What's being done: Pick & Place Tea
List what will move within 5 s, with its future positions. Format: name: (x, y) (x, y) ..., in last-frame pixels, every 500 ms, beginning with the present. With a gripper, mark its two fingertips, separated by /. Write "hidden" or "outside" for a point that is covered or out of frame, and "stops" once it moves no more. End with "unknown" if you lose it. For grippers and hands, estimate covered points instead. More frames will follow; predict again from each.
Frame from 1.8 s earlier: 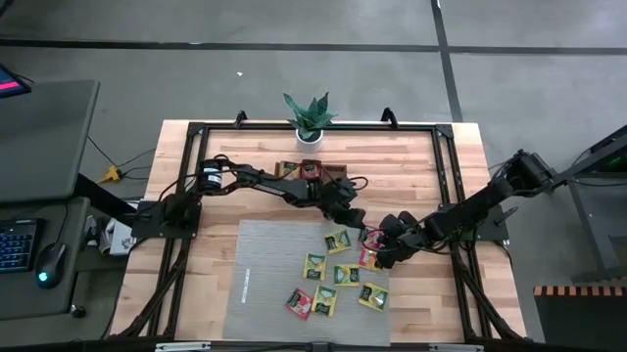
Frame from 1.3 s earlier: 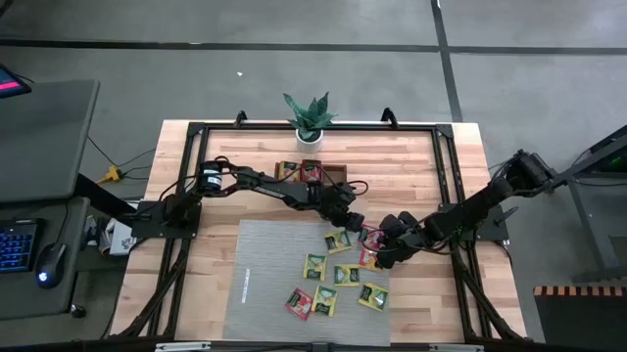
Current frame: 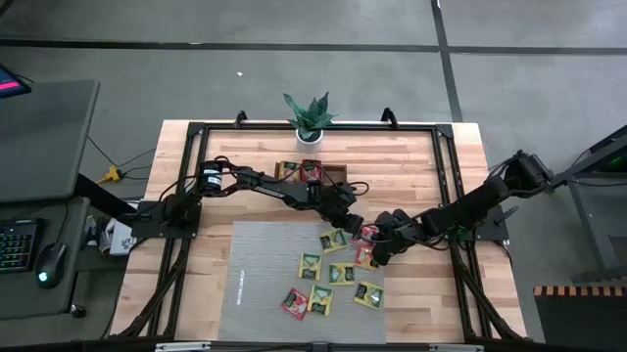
red tea packet: (366, 234) (366, 234) (364, 234) (362, 234) (355, 225) (341, 205) (330, 191) (320, 182) (312, 175) stops
robot's left gripper: (356, 230)/(362, 233) (359, 231)/(360, 231) (358, 230)/(358, 230) (358, 226)/(358, 226) (357, 218)/(357, 218) (343, 203)/(343, 203) (315, 185)/(315, 185) (310, 168)/(310, 168) (310, 168)/(310, 168) (309, 172)/(309, 172) (314, 172)/(314, 172)

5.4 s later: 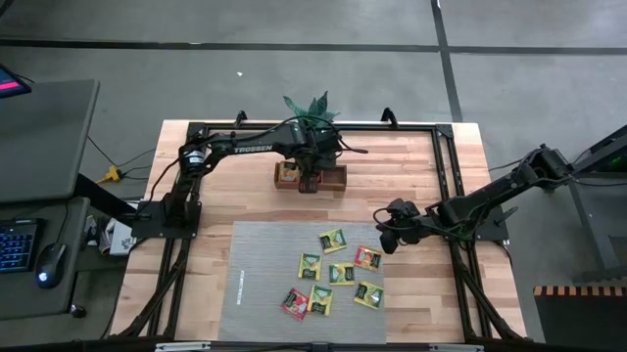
robot's left gripper: (315, 171)/(315, 172) (312, 163)/(312, 171) (300, 147)/(301, 156) (278, 157)/(280, 166) (271, 201)/(274, 209) (270, 250)/(273, 257) (261, 276)/(263, 284) (272, 296)/(273, 304) (273, 301)/(275, 309) stops
robot's right gripper: (376, 228)/(376, 228) (376, 229)/(376, 229) (376, 228)/(376, 228) (374, 232)/(374, 232) (370, 240)/(370, 240) (361, 237)/(361, 237) (327, 267)/(327, 267) (298, 306)/(298, 306) (305, 311)/(305, 311) stops

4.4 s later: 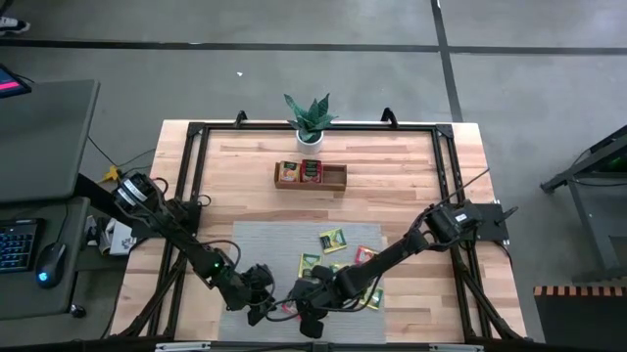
red tea packet: (295, 303) (295, 303) (294, 304) (293, 304) (291, 306) (288, 308) (287, 307) (285, 306) (283, 303) (280, 296) (279, 291)
gray placemat: (305, 283) (305, 283) (305, 283) (304, 283) (302, 284) (299, 284) (297, 284) (296, 284) (294, 281) (291, 276) (290, 271)
red and orange tea packet: (367, 258) (367, 258) (367, 258) (366, 257) (363, 255) (360, 254) (358, 252) (356, 251) (354, 249) (352, 245) (351, 242)
yellow-green tea packet: (332, 241) (332, 241) (332, 241) (331, 241) (327, 241) (322, 240) (320, 239) (318, 238) (316, 236) (315, 231) (315, 228)
yellow-green tea packet: (310, 266) (310, 266) (310, 266) (308, 266) (305, 267) (303, 268) (301, 267) (300, 267) (298, 265) (296, 259) (295, 255)
yellow-green tea packet: (341, 274) (341, 274) (341, 274) (340, 273) (338, 272) (335, 272) (334, 271) (332, 270) (330, 268) (328, 262) (327, 258)
yellow-green tea packet: (368, 294) (368, 294) (368, 294) (368, 294) (365, 293) (363, 291) (362, 289) (360, 287) (358, 285) (355, 281) (353, 277)
robot's left gripper: (275, 303)/(276, 310) (276, 303)/(278, 310) (278, 304)/(279, 311) (278, 304)/(279, 311) (277, 302)/(279, 308) (281, 299)/(285, 304) (281, 299)/(285, 304) (280, 299)/(284, 305) (271, 291)/(275, 296) (268, 290)/(273, 295) (263, 292)/(268, 297)
robot's right gripper: (303, 308)/(303, 308) (303, 308)/(303, 308) (302, 306)/(302, 306) (303, 307)/(303, 307) (303, 310)/(303, 310) (302, 306)/(302, 306) (297, 306)/(297, 306) (293, 301)/(293, 301) (292, 300)/(292, 300) (288, 292)/(288, 292) (286, 287)/(286, 287)

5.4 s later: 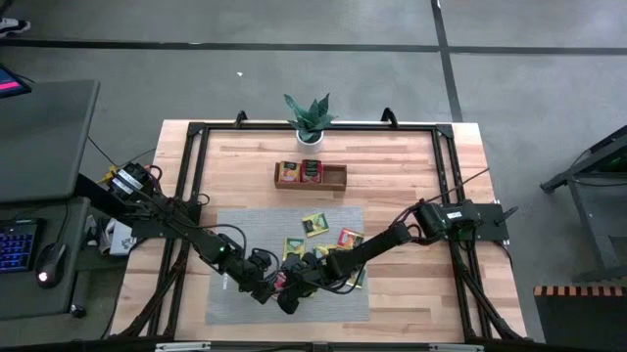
red tea packet: (279, 286) (279, 286) (279, 286) (279, 287) (280, 289) (280, 290) (282, 278) (282, 268) (281, 262) stops
robot's left gripper: (263, 293)/(268, 297) (261, 285)/(267, 289) (262, 287)/(268, 292) (266, 290)/(271, 294) (266, 288)/(267, 289) (268, 288)/(268, 288) (268, 281)/(268, 281) (265, 274)/(265, 274) (264, 264)/(264, 264) (268, 257)/(268, 257) (269, 257)/(269, 257)
robot's right gripper: (283, 281)/(283, 281) (283, 282)/(283, 282) (282, 283)/(282, 283) (282, 284)/(282, 284) (281, 285)/(281, 285) (281, 289)/(281, 289) (284, 284)/(284, 284) (292, 270)/(292, 270) (285, 264)/(286, 258) (280, 265)/(281, 253) (282, 258)/(282, 250)

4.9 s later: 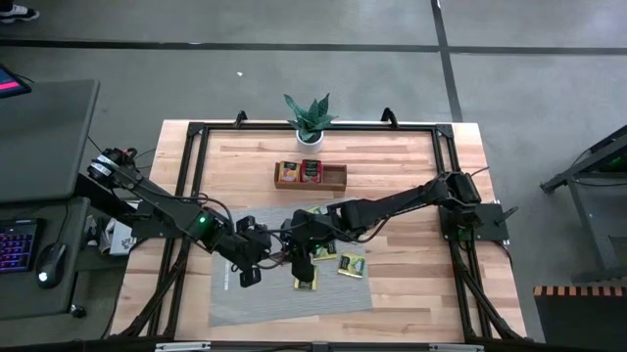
red tea packet: (280, 258) (280, 258) hidden hidden hidden (304, 175) (307, 174) (309, 176) (307, 179) (311, 172) (312, 172)
robot's left gripper: (268, 257)/(268, 257) (269, 257)/(269, 257) (270, 250)/(271, 253) (257, 218)/(264, 231) (243, 200)/(252, 211) (242, 200)/(251, 209) (242, 192)/(252, 201) (246, 188)/(254, 200) (246, 192)/(251, 202) stops
robot's right gripper: (281, 260)/(282, 251) (281, 252)/(281, 252) (280, 247)/(280, 247) (294, 237)/(294, 237) (305, 200)/(305, 200) (305, 164)/(305, 164) (310, 164)/(310, 164) (312, 171)/(312, 171) (311, 172)/(311, 172) (313, 169)/(313, 169) (315, 163)/(315, 163)

